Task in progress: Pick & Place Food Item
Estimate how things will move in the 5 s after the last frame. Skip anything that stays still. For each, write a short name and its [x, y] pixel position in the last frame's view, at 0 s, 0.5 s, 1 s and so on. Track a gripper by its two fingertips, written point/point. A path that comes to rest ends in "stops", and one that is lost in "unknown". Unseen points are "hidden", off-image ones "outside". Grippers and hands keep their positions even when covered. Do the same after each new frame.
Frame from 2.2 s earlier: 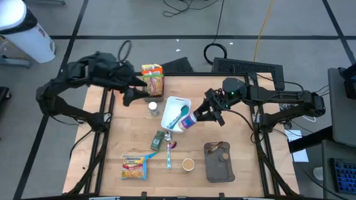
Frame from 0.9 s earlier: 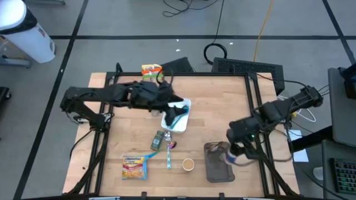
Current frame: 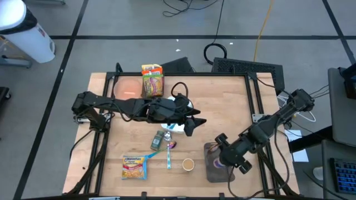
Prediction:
purple-labeled spice bottle: [221, 162] [211, 155] [213, 156] stops
robot's left gripper: [201, 112]/[207, 120] [201, 111]/[207, 120] [201, 112]/[207, 120] [201, 112]/[207, 120] [200, 112]/[206, 120] [200, 113]/[206, 122] [200, 113]/[206, 122] [200, 113]/[206, 122] [204, 118]/[209, 125] [192, 108]/[193, 119] [159, 101]/[164, 114]
robot's right gripper: [227, 164]/[221, 156] [218, 158]/[212, 152] [222, 159]/[214, 155] [220, 159]/[213, 156] [221, 160]/[213, 157] [222, 161]/[214, 158] [221, 159]/[212, 156] [220, 157]/[210, 153] [226, 152]/[216, 146] [218, 132]/[213, 119] [210, 106]/[210, 97]

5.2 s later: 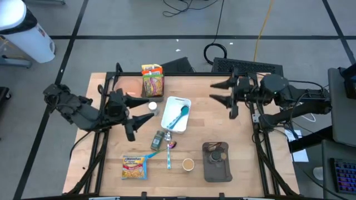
robot's left gripper: [151, 100]/[155, 114] [132, 99]/[135, 110] [128, 103]/[125, 115] [123, 86]/[125, 96] [121, 82]/[125, 91] [121, 82]/[125, 91] [121, 82]/[125, 91] [121, 83]/[125, 91] [121, 83]/[125, 91] [123, 85]/[123, 89] [126, 88]/[126, 93]
robot's right gripper: [210, 95]/[210, 86] [207, 81]/[209, 75] [198, 78]/[200, 74] [196, 81]/[196, 80] [196, 81]/[196, 80] [196, 80]/[196, 80] [196, 81]/[196, 80] [194, 81]/[194, 81] [179, 107]/[179, 103] [178, 113]/[177, 107] [177, 113]/[176, 107]

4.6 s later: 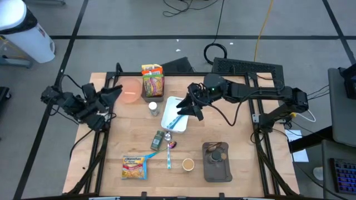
robot's left gripper: [124, 86]/[123, 91] [125, 86]/[126, 91] [135, 100]/[135, 107] [144, 129]/[146, 134] [148, 149]/[150, 152] [152, 151]/[155, 154] [167, 154]/[173, 157] [168, 159]/[174, 160] [157, 144]/[163, 147] [149, 139]/[157, 143] [149, 139]/[161, 145]
robot's right gripper: [178, 113]/[177, 107] [177, 113]/[176, 107] [177, 113]/[176, 107] [177, 112]/[176, 106] [179, 114]/[177, 109] [201, 124]/[198, 118] [219, 124]/[215, 117] [218, 132]/[215, 127] stops

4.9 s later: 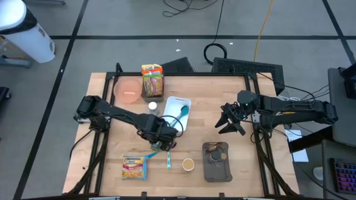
green spice jar: [157, 141] [157, 141] [157, 141] [157, 141] [157, 141] [155, 133] [171, 122] [174, 119] [173, 119] [173, 123] [172, 122]
robot's left gripper: [150, 140]/[161, 146] [148, 142]/[159, 148] [150, 144]/[161, 148] [149, 146]/[159, 148] [150, 146]/[157, 148] [150, 145]/[157, 147] [173, 128]/[177, 131] [178, 120]/[180, 125] [171, 125]/[174, 131] [169, 130]/[172, 135] [167, 132]/[170, 136]
robot's right gripper: [218, 132]/[215, 127] [218, 132]/[215, 127] [218, 132]/[215, 127] [218, 132]/[215, 127] [218, 132]/[214, 127] [217, 130]/[213, 124] [218, 121]/[211, 116] [197, 119]/[192, 115] [183, 111]/[179, 110] [181, 109]/[177, 107] [185, 115]/[176, 111]

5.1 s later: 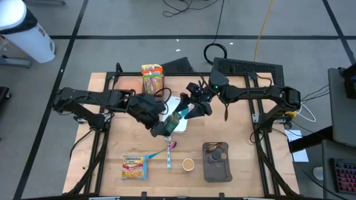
green spice jar: [172, 122] [174, 122] [176, 122] [176, 121] [176, 121] [176, 121] [176, 117] [194, 120] [208, 134] [213, 152] [219, 158]
robot's left gripper: [167, 130]/[170, 134] [167, 129]/[170, 133] [169, 131]/[172, 135] [170, 129]/[173, 133] [170, 129]/[173, 133] [170, 128]/[174, 133] [167, 124]/[172, 129] [157, 109]/[160, 116] [157, 101]/[160, 110] [154, 102]/[157, 111] [155, 104]/[161, 112]
robot's right gripper: [185, 117]/[175, 112] [179, 119]/[172, 111] [178, 121]/[171, 115] [178, 122]/[172, 116] [177, 121]/[173, 117] [177, 121]/[173, 117] [178, 115]/[175, 111] [197, 119]/[193, 113] [211, 135]/[209, 127] [216, 154]/[213, 146] [228, 166]/[223, 158]

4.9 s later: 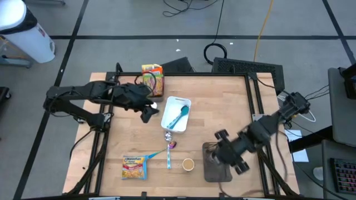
green spice jar: [217, 156] [225, 166] stops
robot's left gripper: [154, 103]/[159, 111] [160, 115]/[166, 121] [163, 120]/[169, 126] [163, 120]/[169, 127] [162, 119]/[168, 126] [161, 119]/[167, 126] [161, 119]/[167, 126] [161, 119]/[167, 126] [161, 119]/[167, 126] [163, 122]/[169, 129] [160, 128]/[165, 136]
robot's right gripper: [224, 162]/[220, 154] [229, 170]/[224, 162] [230, 173]/[225, 166] [230, 173]/[226, 165] [226, 173]/[224, 164] [225, 171]/[223, 163] [224, 170]/[223, 163] [225, 171]/[224, 160] [228, 172]/[225, 159] [231, 168]/[226, 155] [209, 133]/[209, 119]

